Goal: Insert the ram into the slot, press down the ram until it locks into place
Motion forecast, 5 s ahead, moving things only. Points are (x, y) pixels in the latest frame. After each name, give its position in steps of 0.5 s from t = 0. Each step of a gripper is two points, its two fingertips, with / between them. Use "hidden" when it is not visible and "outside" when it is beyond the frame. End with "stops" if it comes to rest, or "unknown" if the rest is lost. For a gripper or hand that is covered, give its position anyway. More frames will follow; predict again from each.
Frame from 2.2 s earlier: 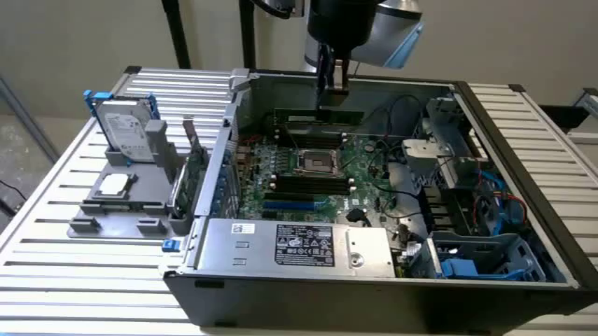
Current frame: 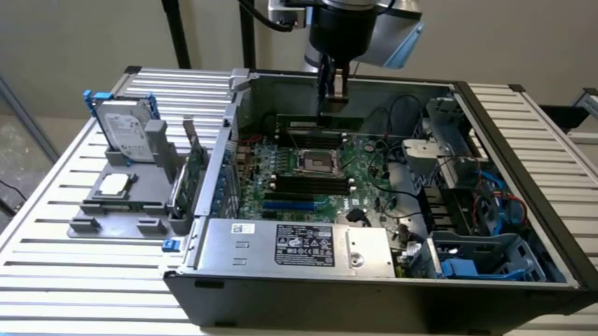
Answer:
green RAM stick: (320, 123) (320, 127) (320, 131) (320, 136) (320, 140) (320, 145) (320, 149) (319, 154) (319, 158) (319, 163) (318, 167)
gripper: (322, 123)/(322, 124) (322, 127)/(322, 128) (322, 131)/(322, 133) (323, 136)/(323, 137) (323, 140)/(323, 141) (323, 144)/(323, 146) (322, 150)/(323, 151) (322, 155)/(322, 156) (322, 159)/(322, 160) (321, 163)/(321, 164) (321, 167)/(321, 168)

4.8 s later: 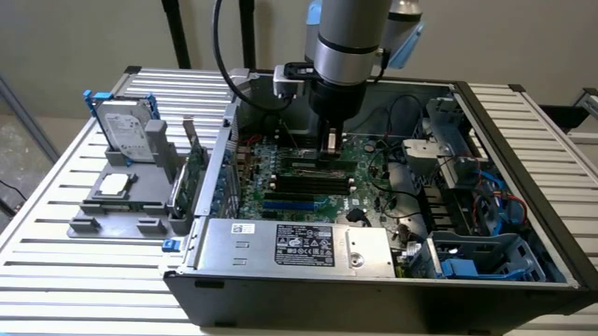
green RAM stick: (319, 165) (318, 169) (317, 173) (315, 176) (314, 178) stops
gripper: (321, 165)/(321, 167) (321, 169)/(321, 171) (320, 173)/(320, 174) (318, 176)/(318, 177) (317, 178)/(317, 180) stops

